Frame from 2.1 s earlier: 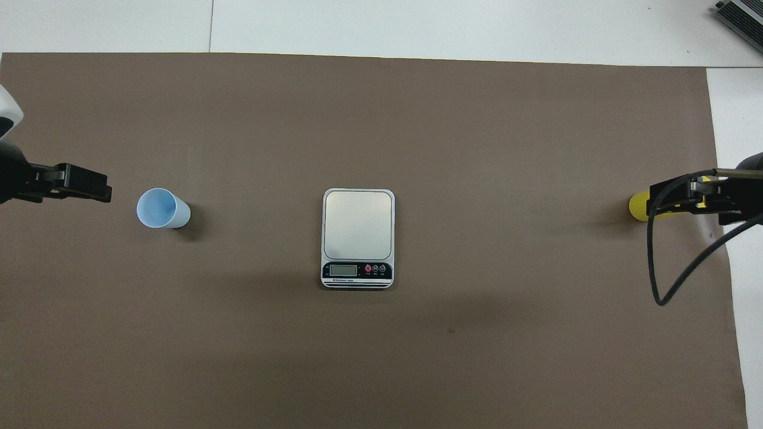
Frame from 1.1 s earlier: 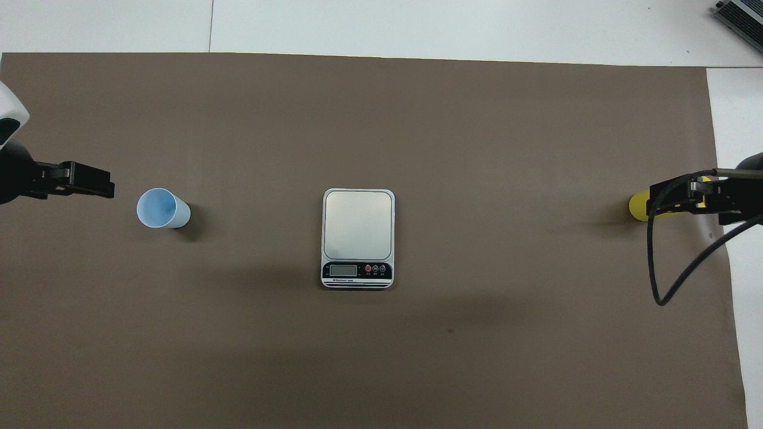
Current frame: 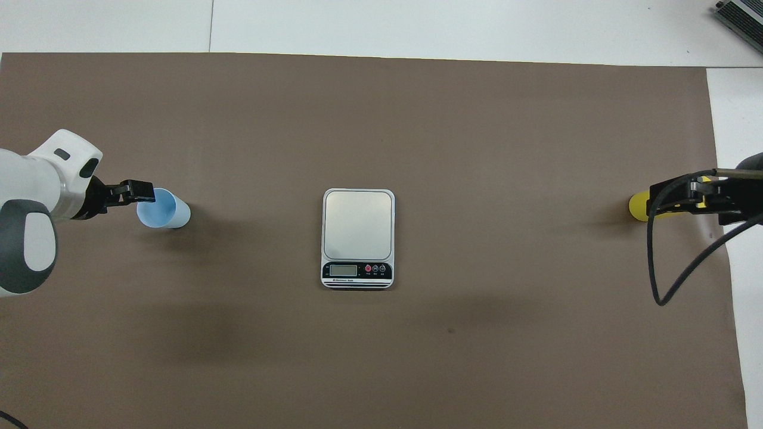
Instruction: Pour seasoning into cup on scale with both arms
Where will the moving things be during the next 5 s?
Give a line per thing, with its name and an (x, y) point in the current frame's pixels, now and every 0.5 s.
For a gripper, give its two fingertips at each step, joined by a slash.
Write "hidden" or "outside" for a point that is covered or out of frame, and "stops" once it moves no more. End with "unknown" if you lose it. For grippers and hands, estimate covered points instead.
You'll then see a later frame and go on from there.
light blue cup: (163, 209) (163, 209) (163, 208) (161, 204) (230, 206) (300, 209) (343, 214) (356, 220) (359, 219) (359, 217) (355, 212)
robot's left gripper: (148, 194)/(102, 205) (162, 205)/(119, 217) (162, 214)/(140, 221) (149, 209)/(148, 210) (194, 192)/(192, 192) (290, 210)/(288, 210) (329, 218)/(327, 218) (339, 222)/(337, 222) (343, 221)/(342, 221) (354, 218)/(332, 222) (299, 182)/(250, 192)

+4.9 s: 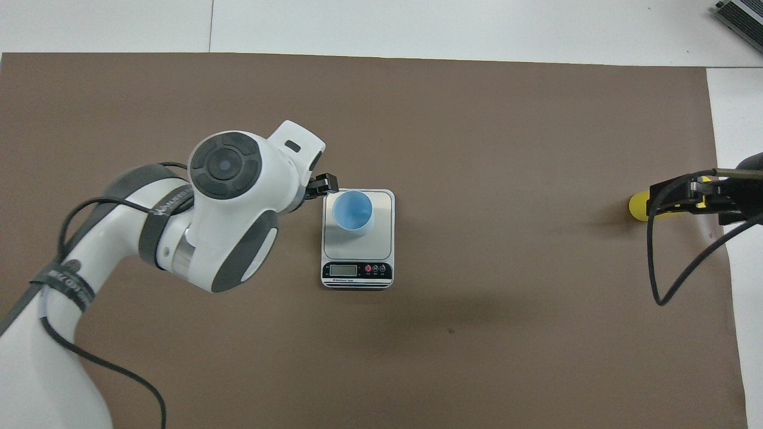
robot's left gripper: (319, 187)/(272, 197) (213, 185)/(157, 186) (137, 194)/(74, 190) (124, 197)/(58, 193) stops
robot's right gripper: (721, 216)/(652, 208) (721, 216)/(653, 207) (730, 216)/(661, 206) outside/(715, 188) outside/(732, 168) outside/(755, 163) (762, 208)/(726, 174) (724, 203)/(698, 165) (698, 220)/(676, 181) (683, 222)/(666, 182) (673, 217)/(661, 176)

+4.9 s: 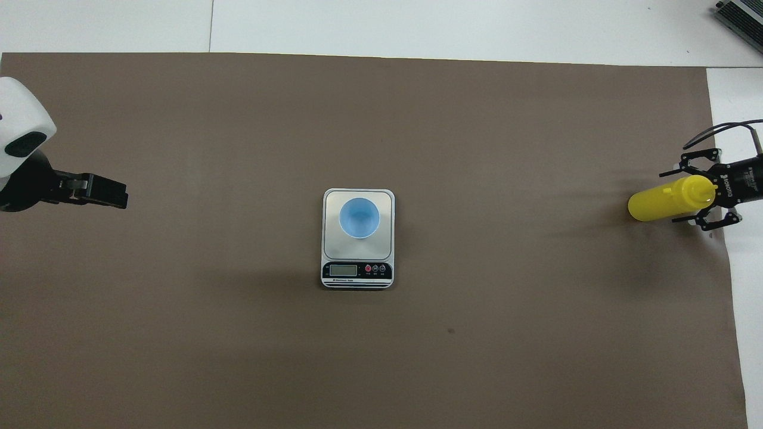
yellow squeeze bottle: (671, 198) (667, 194) (659, 178) (634, 134) (557, 118) (487, 118) (451, 133) (449, 140) (434, 135) (419, 139) (418, 137)
robot's right gripper: (673, 217)/(661, 176) (662, 209)/(656, 182) (657, 196)/(653, 172) (629, 149)/(630, 122) (561, 125)/(564, 98) (490, 128)/(492, 100) (456, 144)/(454, 117) (455, 150)/(448, 125) (436, 148)/(426, 125) (421, 151)/(408, 130) (419, 148)/(403, 128)

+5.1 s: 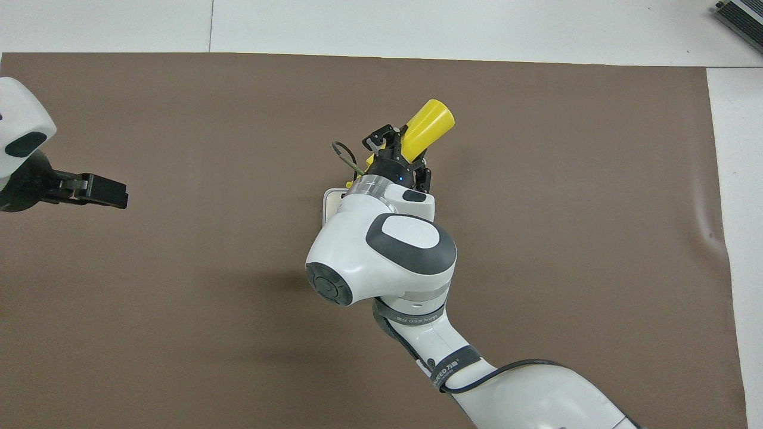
yellow squeeze bottle: (417, 137) (408, 144) (403, 151) (405, 150) (410, 149) (440, 147) (458, 155) (501, 157) (530, 180) (561, 204) (595, 224)
robot's right gripper: (420, 147)/(404, 128) (414, 152)/(394, 135) (411, 158)/(390, 143) (413, 158)/(391, 143) (415, 158)/(395, 142) (444, 161)/(433, 137) (479, 168)/(481, 141) (511, 172)/(514, 146) (537, 196)/(533, 171) (586, 229)/(575, 205) (625, 262)/(612, 241)

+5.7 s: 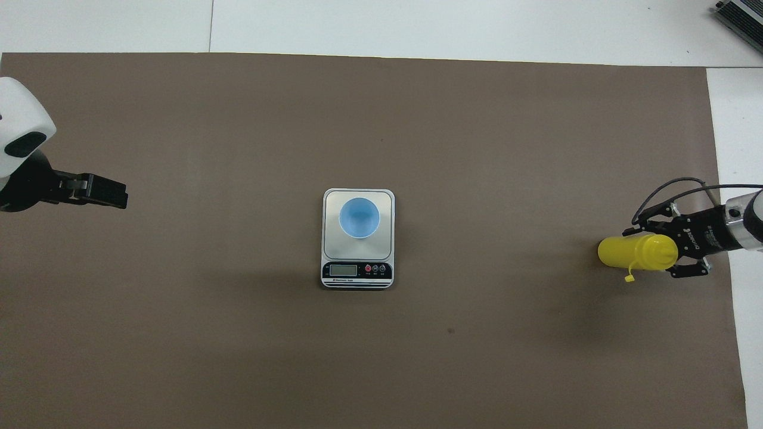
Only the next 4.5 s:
robot's right gripper: (641, 263)/(624, 235) (676, 251)/(652, 212) (707, 238)/(671, 209) (694, 213)/(645, 198) (687, 208)/(628, 203) (692, 202)/(633, 197) (694, 198)/(634, 192) (708, 215)/(648, 207) (732, 201)/(668, 190) (740, 206)/(675, 194)

